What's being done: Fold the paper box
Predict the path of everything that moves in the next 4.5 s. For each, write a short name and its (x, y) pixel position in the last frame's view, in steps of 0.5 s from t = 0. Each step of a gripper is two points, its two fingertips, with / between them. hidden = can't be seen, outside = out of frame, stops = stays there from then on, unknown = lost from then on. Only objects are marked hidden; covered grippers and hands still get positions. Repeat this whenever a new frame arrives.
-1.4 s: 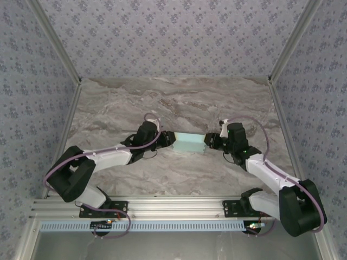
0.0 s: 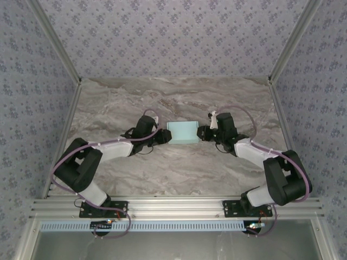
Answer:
robot's left gripper: (167, 136)/(171, 135) (157, 136)/(165, 135) (121, 122)/(136, 121) (94, 124)/(114, 118) (95, 127)/(114, 124) (97, 125)/(115, 122) stops
robot's right gripper: (197, 131)/(200, 131) (203, 134)/(210, 133) (223, 120)/(237, 119) (244, 118)/(266, 122) (240, 124)/(260, 127) (234, 125)/(254, 126) (233, 125)/(251, 126) stops

